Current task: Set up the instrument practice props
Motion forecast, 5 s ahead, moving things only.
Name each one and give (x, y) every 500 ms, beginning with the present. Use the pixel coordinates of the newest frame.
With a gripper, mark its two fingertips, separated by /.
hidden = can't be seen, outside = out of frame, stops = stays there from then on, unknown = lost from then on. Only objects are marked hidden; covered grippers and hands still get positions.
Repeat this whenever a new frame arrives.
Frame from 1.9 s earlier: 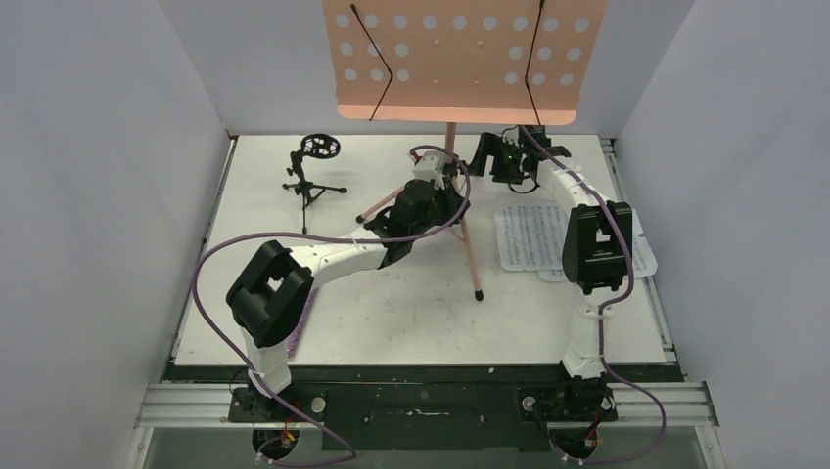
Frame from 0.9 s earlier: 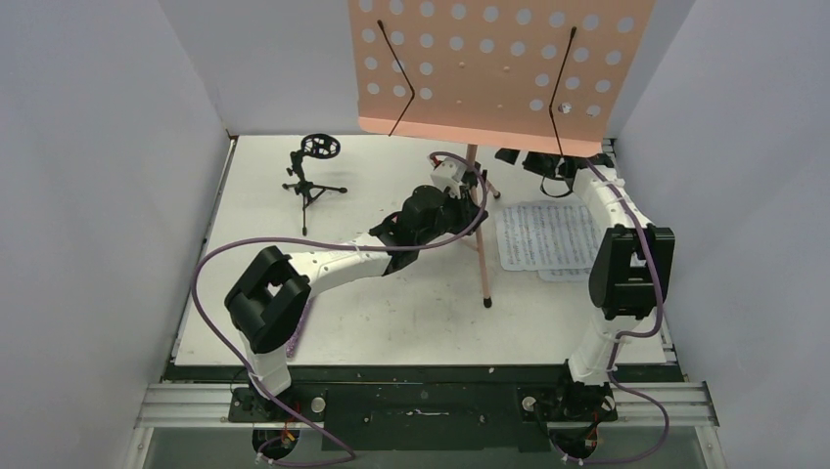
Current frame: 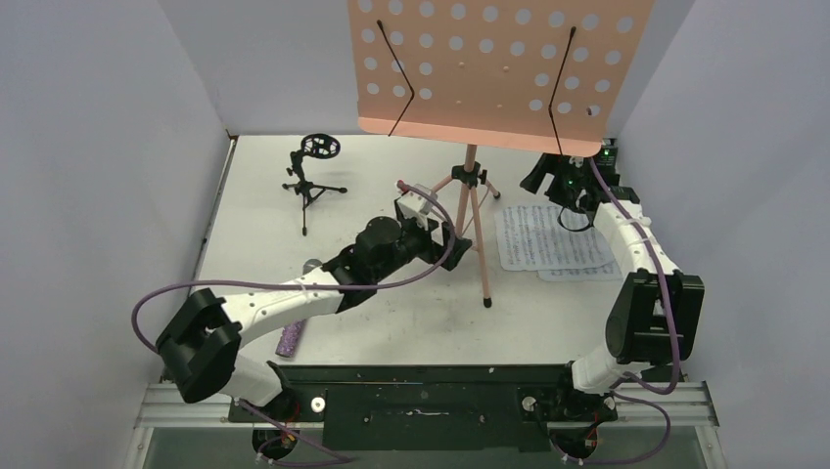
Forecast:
sheet music page: (567, 237) (567, 237) (567, 237) (567, 237) (564, 229) (562, 222) (560, 217) (560, 214) stops
sheet music page: (595, 247) (595, 247) (595, 247) (595, 247) (592, 239) (588, 232) (585, 226) stops
robot's left gripper: (439, 223)/(471, 241) (362, 227)/(401, 236) (342, 247)/(376, 239) (341, 251)/(369, 237) (345, 253)/(372, 237) (351, 255)/(378, 239) (354, 253)/(381, 238) (353, 250)/(380, 235) (351, 247)/(378, 231) stops
robot's right gripper: (522, 184)/(554, 198) (538, 229)/(568, 250) (543, 250)/(567, 277) (564, 255)/(583, 286) (568, 241)/(586, 268) (569, 234)/(580, 253) (568, 234)/(572, 243) (568, 222)/(571, 227) (554, 215)/(561, 229) (559, 213)/(570, 232) (559, 220)/(564, 228)

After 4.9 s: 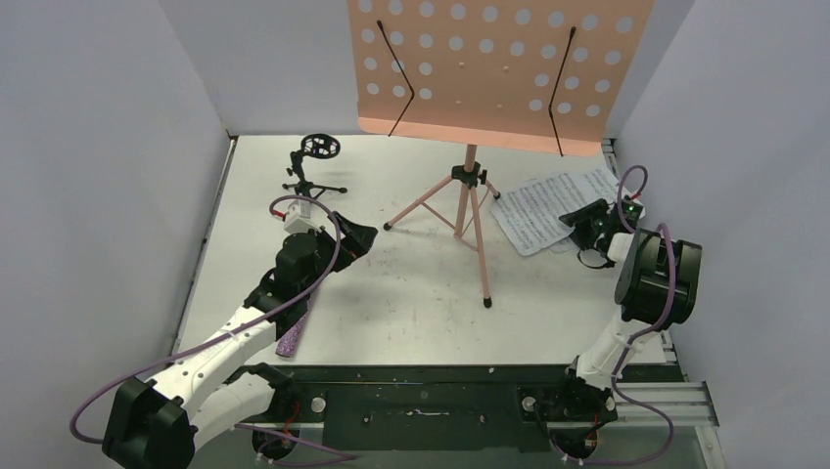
sheet music page: (558, 210) (556, 209) (550, 215) (570, 210) (549, 219) (527, 221) (493, 225) (430, 221) (431, 212) (428, 219) (406, 229)
robot's left gripper: (349, 245)/(375, 229) (345, 238)/(373, 227) (354, 225)/(384, 217) (371, 211)/(399, 207) (376, 210)/(402, 204) (375, 206)/(400, 201) (373, 204)/(398, 198) (360, 211)/(383, 209) (333, 204)/(364, 213) (352, 204)/(380, 229) (366, 207)/(388, 240)
robot's right gripper: (561, 218)/(567, 230) (559, 223)/(560, 225) (555, 213)/(557, 215) (576, 206)/(578, 207) (561, 215)/(563, 215) (544, 206)/(546, 206) (500, 218)/(502, 217) (429, 232)/(430, 230) (433, 210)/(435, 207) (437, 229)/(438, 225) (443, 244)/(443, 240)

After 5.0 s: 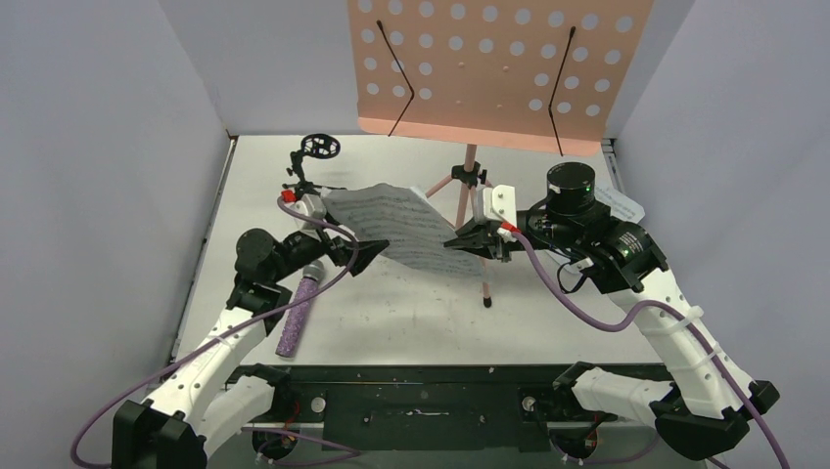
sheet music page: (405, 229) (407, 224) (405, 219) (402, 218) (399, 217) (398, 212) (399, 208) (408, 209) (408, 191) (407, 173) (406, 163)
robot's left gripper: (366, 206)/(388, 240) (384, 215)/(395, 242) (386, 217)/(392, 232) (387, 221)/(387, 223) (384, 219)/(385, 221) (384, 218)/(385, 220) (385, 218)/(385, 220) (387, 218)/(388, 220) (376, 192)/(390, 217) (380, 174)/(391, 194) (389, 176)/(393, 185)
robot's right gripper: (443, 244)/(443, 240) (445, 237)/(445, 233) (447, 232)/(448, 228) (448, 226)/(452, 214) (445, 233)/(464, 192) (443, 231)/(465, 194) (428, 220)/(441, 183) (426, 189)/(427, 183) (438, 155)/(439, 151) stops

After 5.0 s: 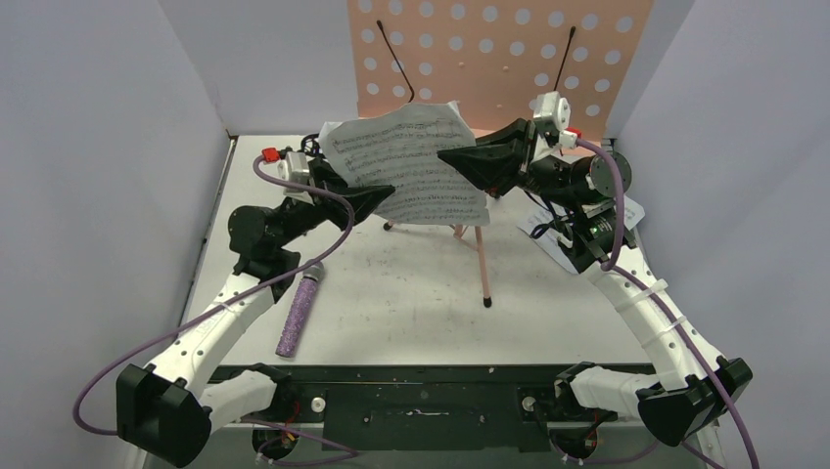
sheet music page: (406, 163) (403, 167) (398, 179) (397, 177) (403, 153) (413, 123) (419, 98) (416, 85) (415, 76) (419, 68) (441, 53)
robot's left gripper: (390, 177)/(393, 185) (391, 185)/(392, 187) (384, 201)/(385, 202) (383, 205)/(384, 206) (390, 181)/(390, 183) (399, 151)/(400, 153) (404, 125)/(405, 127) (400, 114)/(402, 116) (402, 103)/(403, 105) (407, 93)/(408, 94) (425, 77)/(427, 79)
robot's right gripper: (440, 150)/(441, 146) (434, 168)/(445, 139) (439, 163)/(462, 125) (454, 105)/(487, 79) (492, 58)/(539, 47) (566, 70)/(616, 80) (549, 93)/(584, 102) (539, 89)/(566, 96) (539, 87)/(555, 91) (549, 85)/(553, 86) (547, 87)/(551, 88)

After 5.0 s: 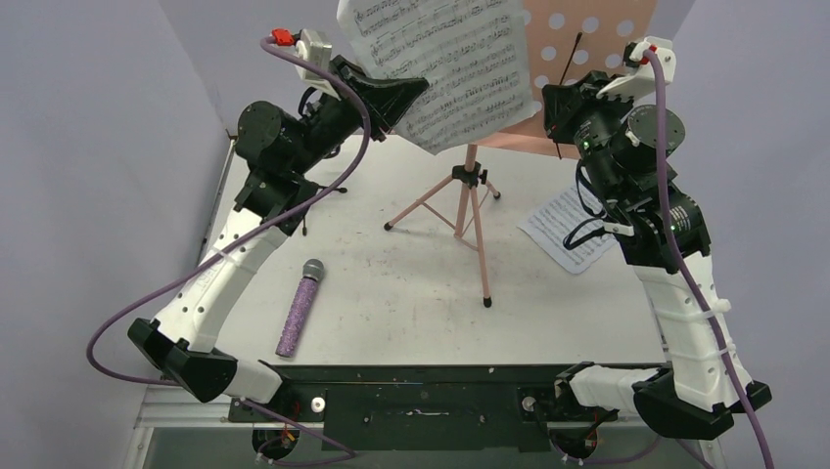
sheet music page: (441, 53) (456, 43) (483, 37) (519, 45) (547, 55) (548, 60) (548, 60) (552, 61) (560, 63) stops
robot's left gripper: (425, 78)/(426, 79) (440, 63)/(441, 64) (462, 55)/(463, 57) (494, 63)/(495, 66) (499, 64)/(504, 74) (484, 91)/(494, 109) (481, 83)/(484, 88) (485, 81)/(486, 83) (491, 78)/(492, 80) (484, 79)/(489, 86) (460, 71)/(473, 87)
robot's right gripper: (547, 87)/(551, 87) (540, 90)/(544, 90) (532, 93)/(536, 92) (528, 94)/(532, 93) stops

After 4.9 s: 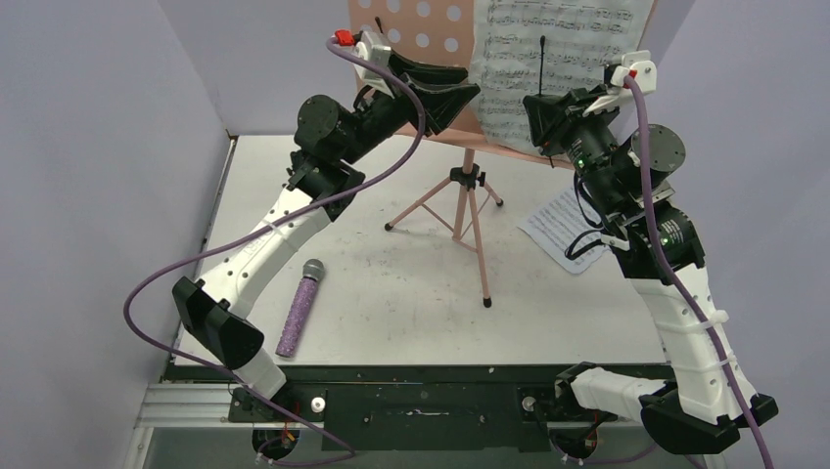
robot's left gripper: (467, 72)/(477, 84) (452, 73)/(471, 97) (436, 73)/(464, 115) (416, 78)/(449, 126) (367, 104)/(410, 146) (347, 155)/(390, 184) (333, 195)/(375, 211) (338, 217)/(377, 228) (359, 228)/(394, 242) (367, 223)/(401, 238) (378, 225)/(411, 238)
robot's right gripper: (526, 97)/(533, 95) (511, 101)/(546, 95) (510, 100)/(560, 91) (511, 96)/(561, 84) (478, 108)/(521, 74) (422, 205)/(438, 158) (427, 258)/(440, 215) (451, 263)/(479, 237) (494, 231)/(528, 231) (533, 222)/(558, 245) (568, 242)/(581, 276)

